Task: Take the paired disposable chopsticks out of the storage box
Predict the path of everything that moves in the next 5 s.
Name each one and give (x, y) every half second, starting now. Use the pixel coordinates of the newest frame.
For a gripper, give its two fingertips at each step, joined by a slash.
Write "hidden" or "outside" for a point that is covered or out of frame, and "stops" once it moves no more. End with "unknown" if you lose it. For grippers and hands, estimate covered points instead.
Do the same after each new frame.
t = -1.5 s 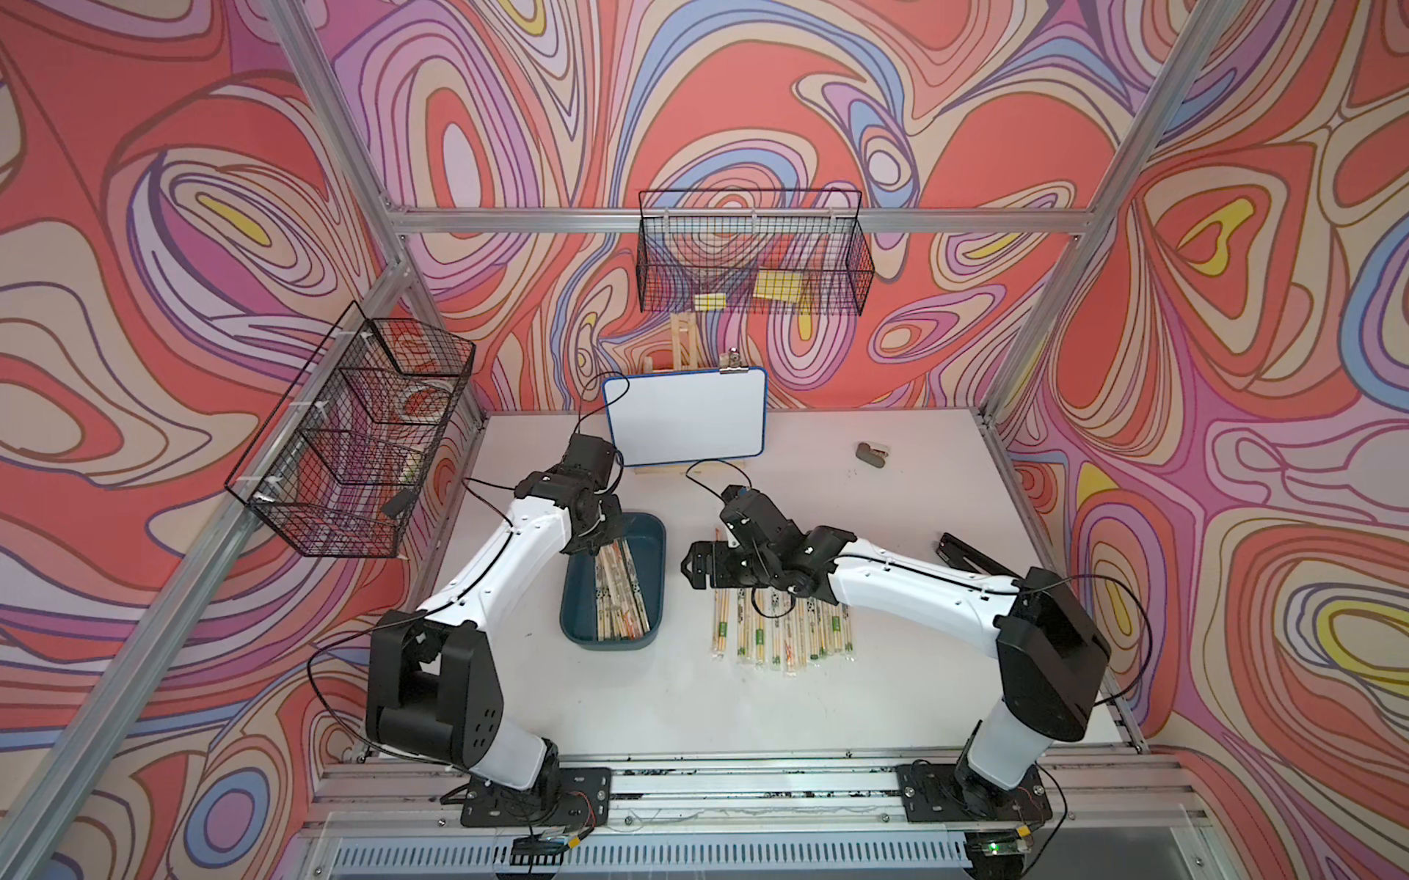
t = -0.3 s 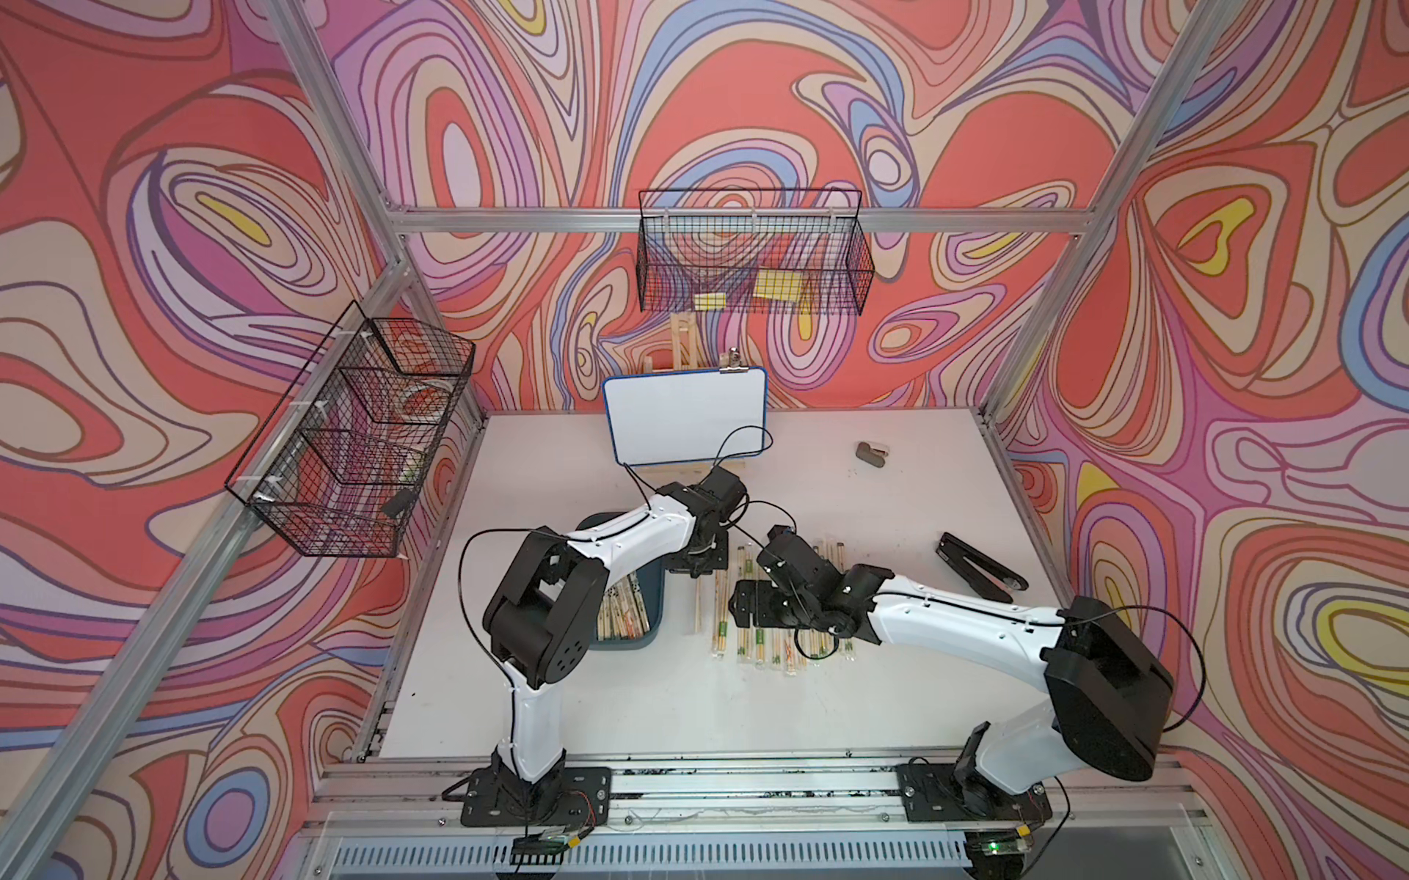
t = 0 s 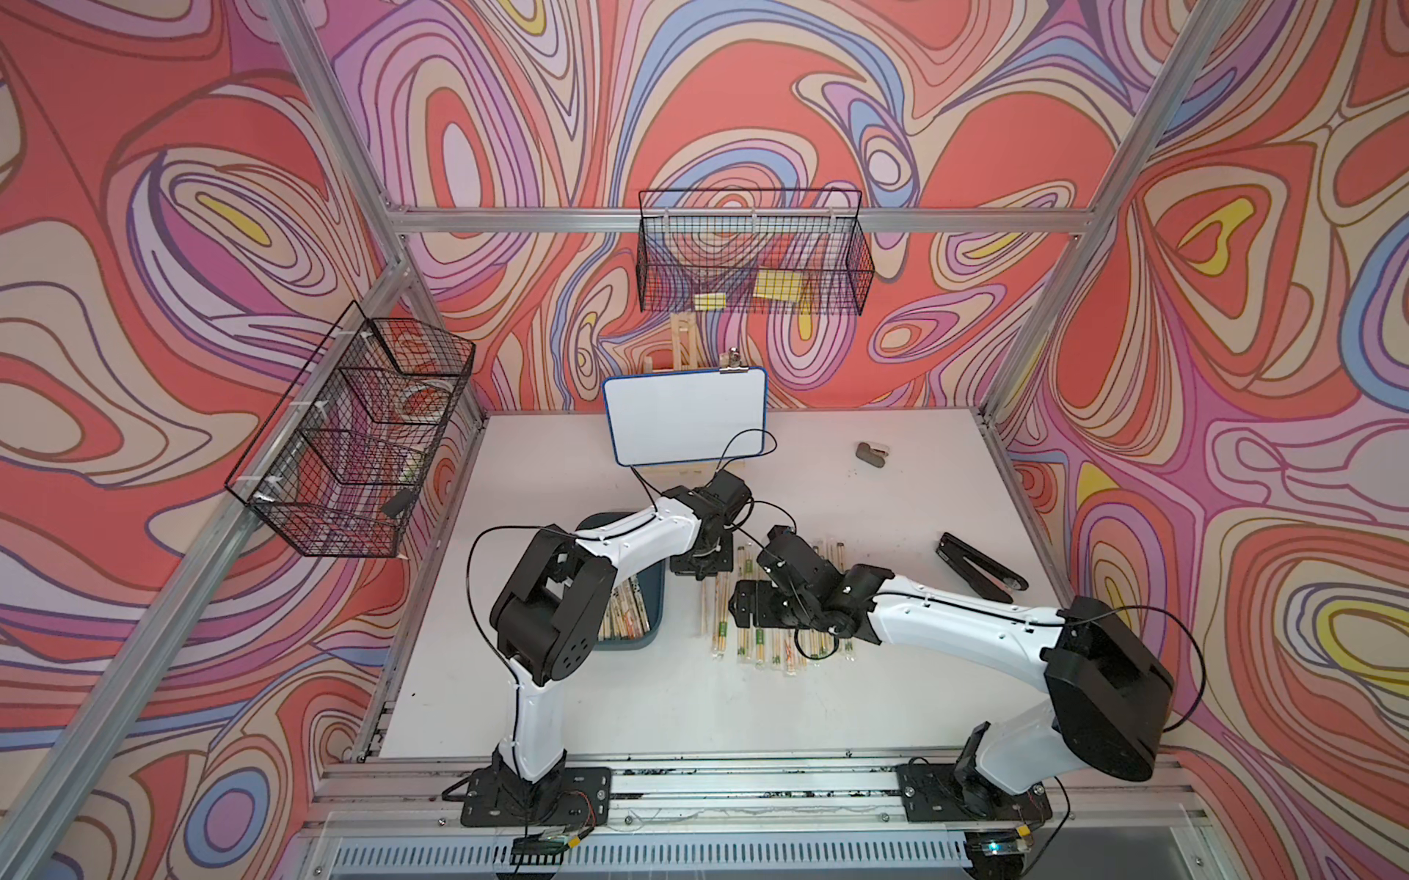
red-printed wrapped chopstick pair: (623, 590) (623, 590) (623, 590) (623, 590) (623, 590) (623, 590) (623, 590) (623, 590) (624, 588) (627, 583) (655, 576)
left gripper: (696, 576)/(709, 576) (668, 572)/(681, 572) (640, 568)/(653, 568) (612, 563)/(625, 563) (606, 577)/(619, 577) (608, 581)/(621, 581) (610, 583)/(623, 583) (610, 585)/(620, 585) (609, 577)/(617, 577) (615, 562)/(624, 562) (649, 560)/(658, 560)
right gripper: (729, 601)/(735, 620) (719, 595)/(727, 615) (710, 589)/(718, 609) (700, 583)/(709, 603) (691, 581)/(700, 601) (691, 583)/(700, 603) (691, 585)/(700, 605) (690, 584)/(698, 603) (689, 583)/(698, 603) (689, 583)/(698, 603) (699, 592)/(708, 612)

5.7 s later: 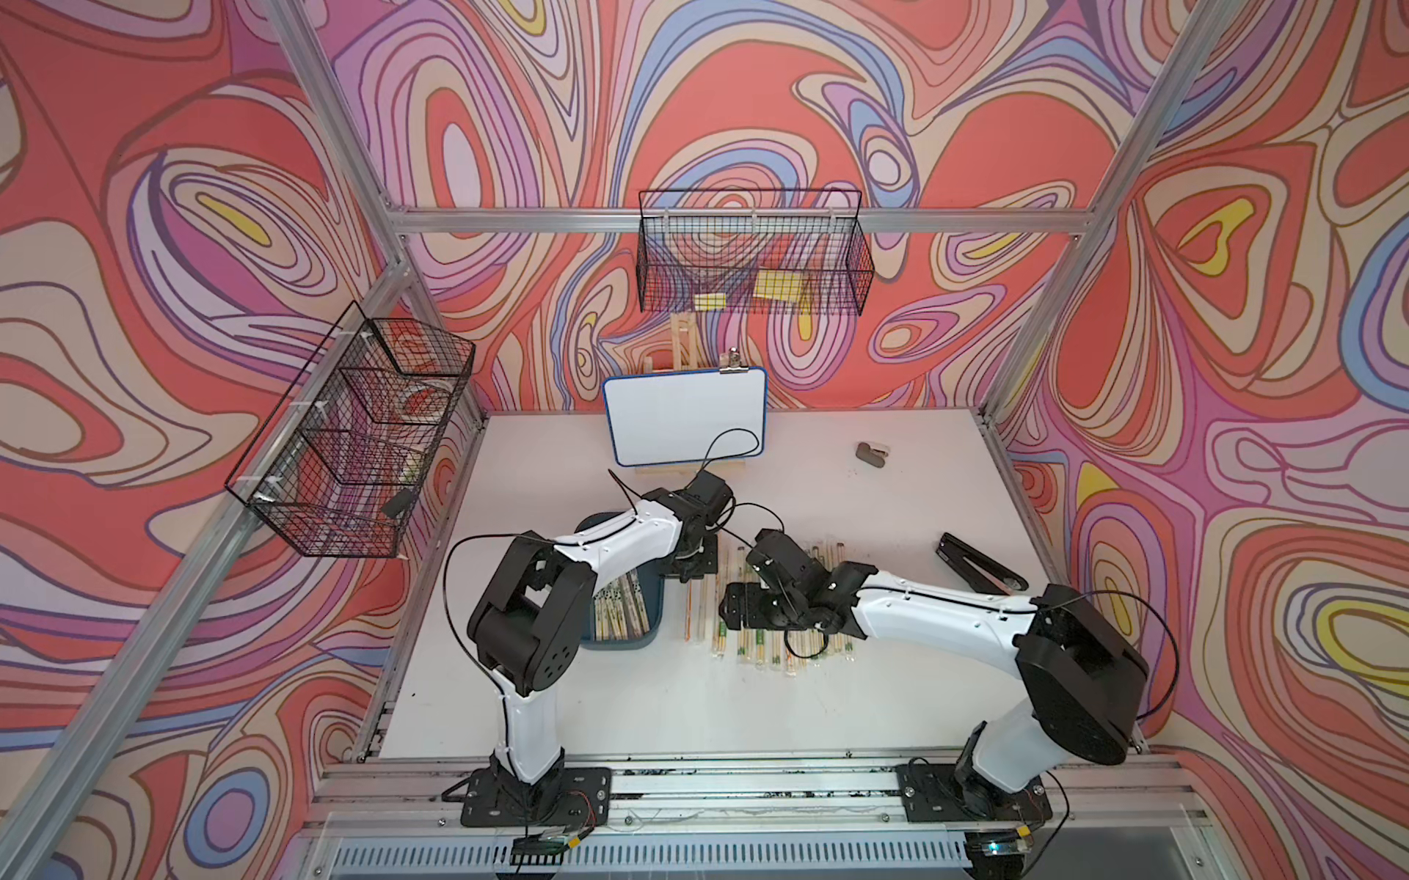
left gripper: (683, 579)/(691, 579) (683, 577)/(696, 577) (667, 564)/(680, 564) (601, 569)/(614, 569) (604, 581)/(617, 581) (609, 585)/(622, 585) (612, 583)/(626, 583) (616, 581)/(629, 581) stops
right gripper: (718, 605)/(726, 625) (717, 604)/(726, 623) (709, 595)/(718, 615) (690, 582)/(699, 601) stops

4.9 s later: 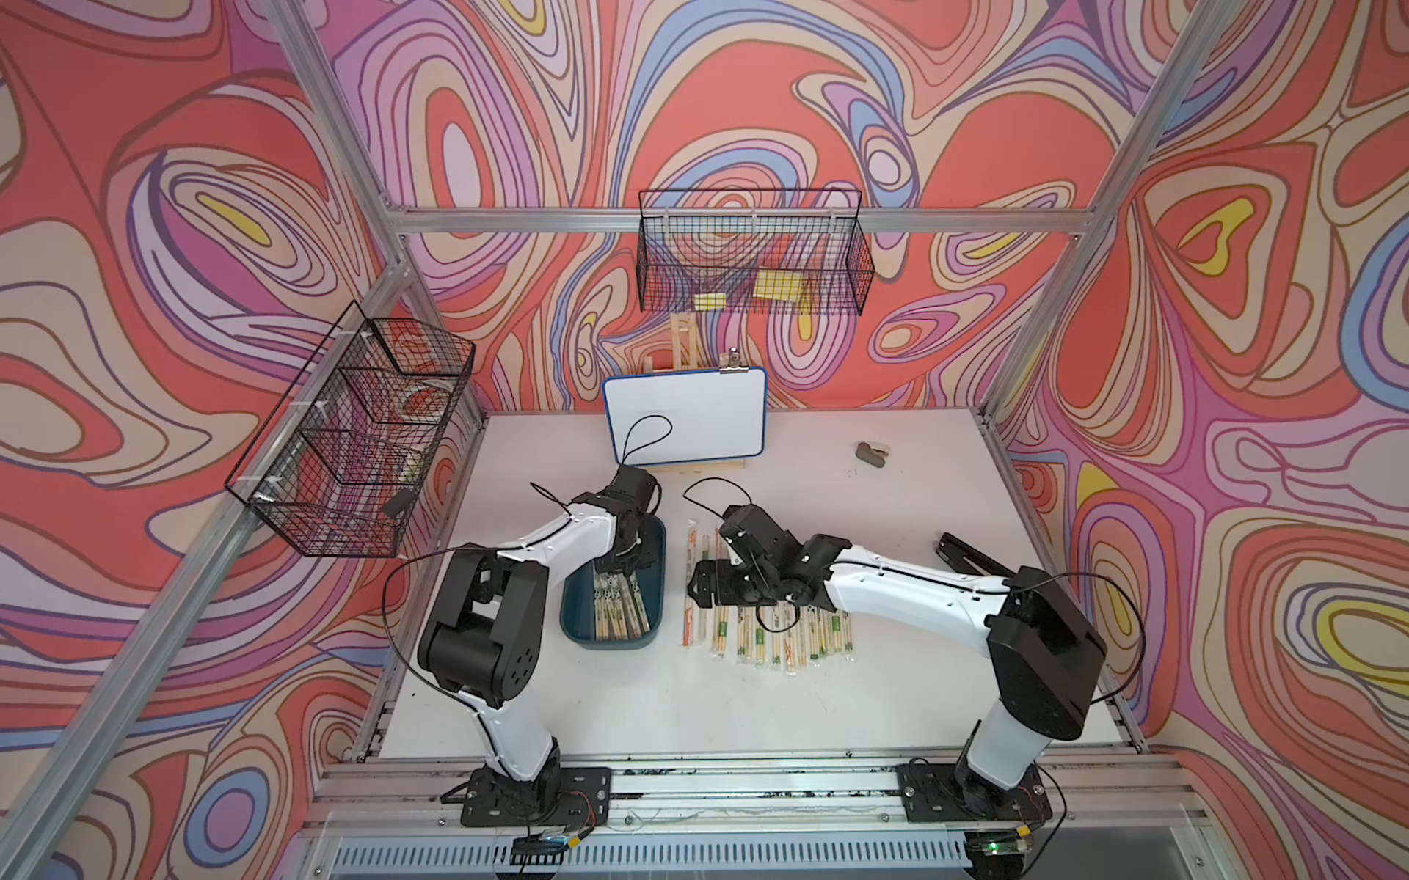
wrapped chopstick pair: (636, 587) (636, 587) (636, 587) (636, 587) (634, 584) (635, 568) (661, 557) (678, 565) (678, 578) stops
left gripper: (619, 572)/(630, 572) (621, 574)/(634, 574) (624, 576)/(634, 576) (625, 576)/(634, 576) (625, 572)/(634, 572) (628, 549)/(637, 549) (657, 539)/(666, 539) (675, 552)/(684, 552) (674, 571)/(683, 571) (673, 574)/(683, 574) (659, 557)/(672, 557)
right gripper: (687, 583)/(696, 603) (687, 583)/(696, 603) (682, 582)/(691, 600) (672, 576)/(679, 590) (666, 570)/(672, 580) (676, 568)/(681, 577) (692, 570)/(696, 578) (696, 577)/(700, 584) (694, 586)/(696, 592) stops

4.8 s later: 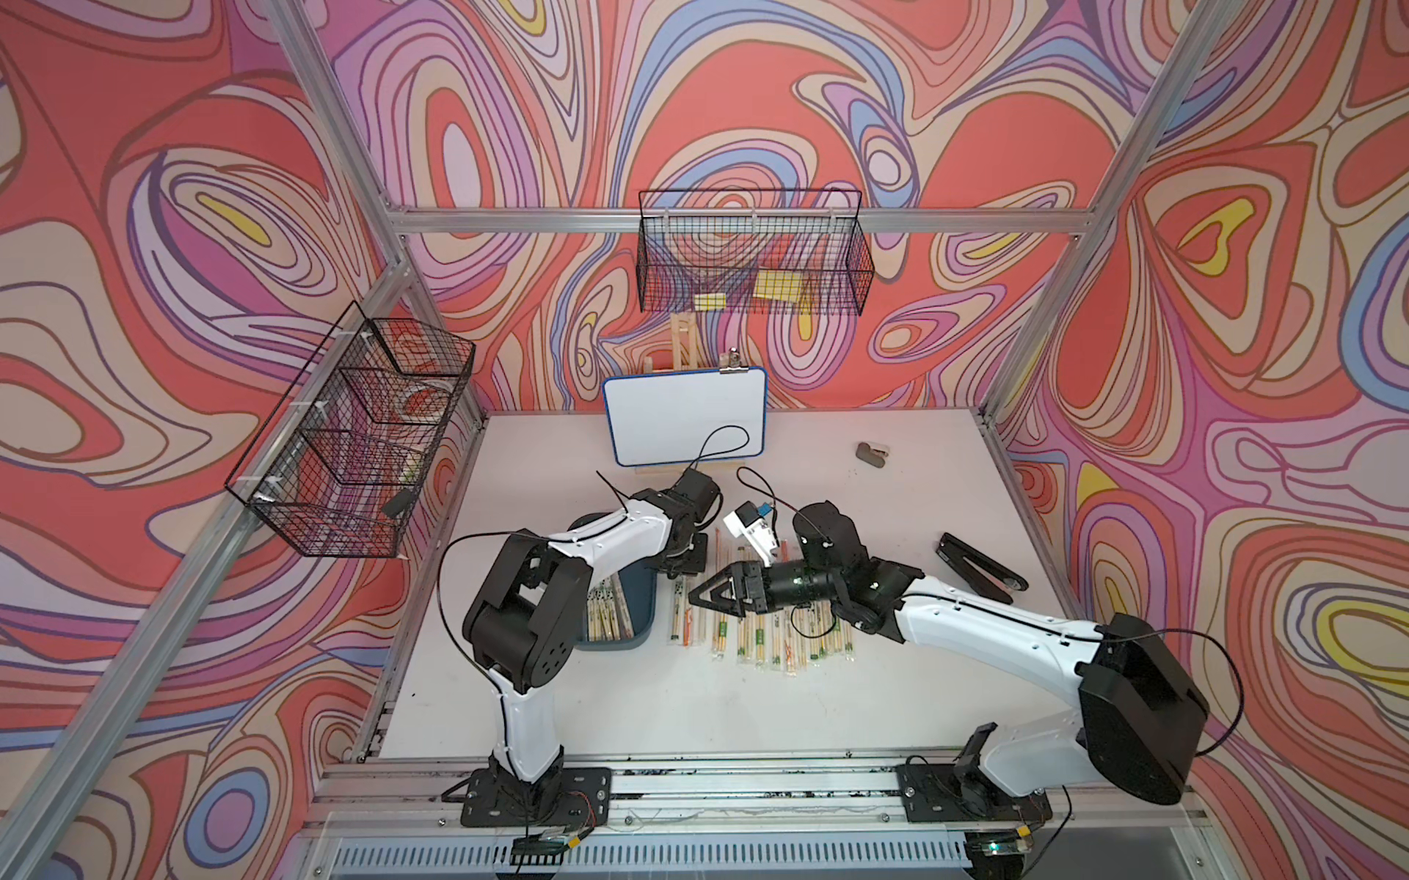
left gripper: (672, 574)/(685, 574) (641, 532)/(654, 532) (628, 549)/(641, 549) (616, 566)/(629, 566) (603, 583)/(616, 583) (605, 584)/(616, 584) (607, 585)/(616, 585) (609, 573)/(618, 572) (609, 560)/(618, 558) (606, 561)/(615, 559) (610, 574)/(619, 574)

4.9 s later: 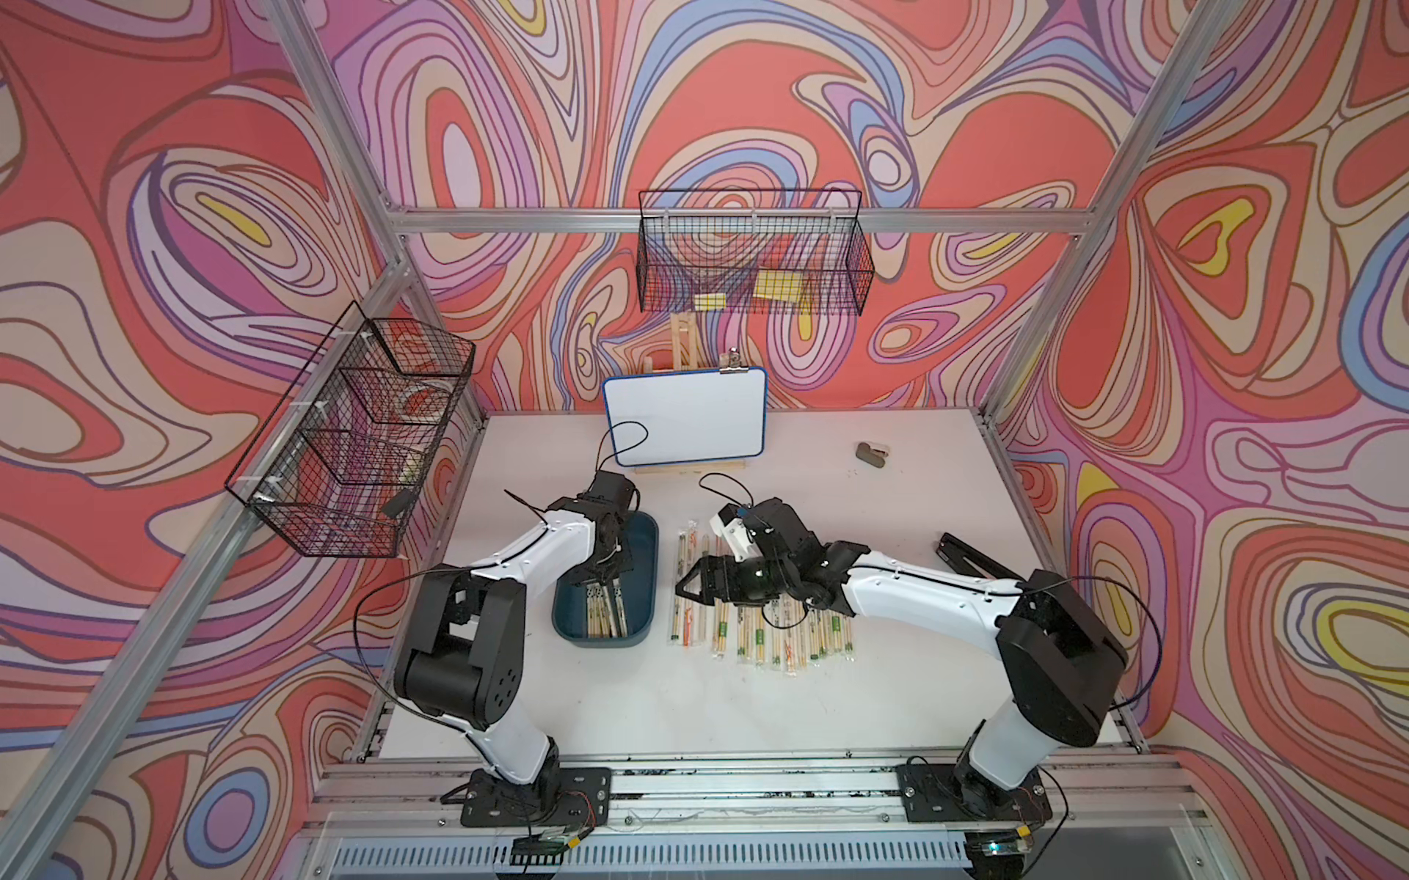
wrapped chopstick pair: (616, 587) (627, 570) (638, 552) (676, 568) (667, 583) stops
left gripper: (608, 579)/(616, 579) (620, 554)/(629, 554) (632, 530)/(641, 530) (672, 557)/(680, 557) (665, 570)/(674, 570) (662, 573)/(672, 573) (656, 566)/(667, 566) (648, 552)/(660, 552) (636, 551)/(649, 551) (618, 568)/(631, 568) (600, 586)/(613, 586)
right gripper: (674, 585)/(678, 594) (676, 583)/(680, 592) (678, 581)/(683, 590) (709, 603)/(713, 612) (709, 603)/(713, 612) (704, 604)/(709, 613) (701, 602)/(706, 611) (699, 597)/(703, 606) (694, 591)/(699, 600) (686, 583)/(690, 593) (678, 576)/(682, 587)

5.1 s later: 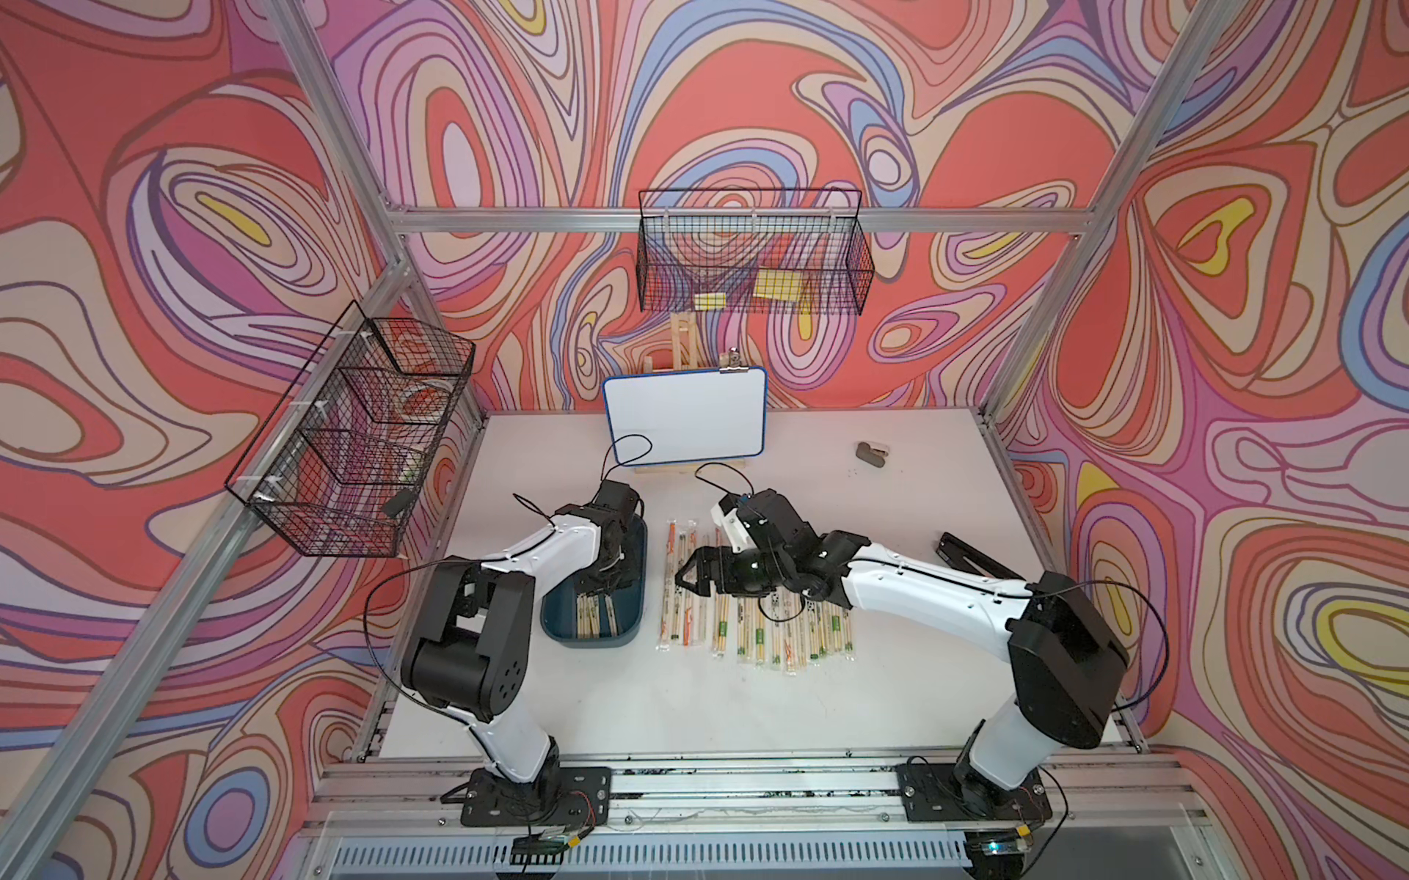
wrapped chopstick pair: (605, 590) (607, 589) (609, 588) (610, 587) (610, 587) (610, 587) (610, 587) (610, 587) (608, 577) (628, 562) (641, 566)
left gripper: (597, 590)/(610, 590) (600, 590)/(612, 590) (603, 590)/(614, 590) (603, 589)/(614, 589) (603, 586)/(614, 586) (603, 585)/(614, 585) (603, 584)/(613, 584) (603, 581)/(612, 581) (602, 567)/(610, 567) (623, 550)/(632, 550) (638, 554)/(646, 554)

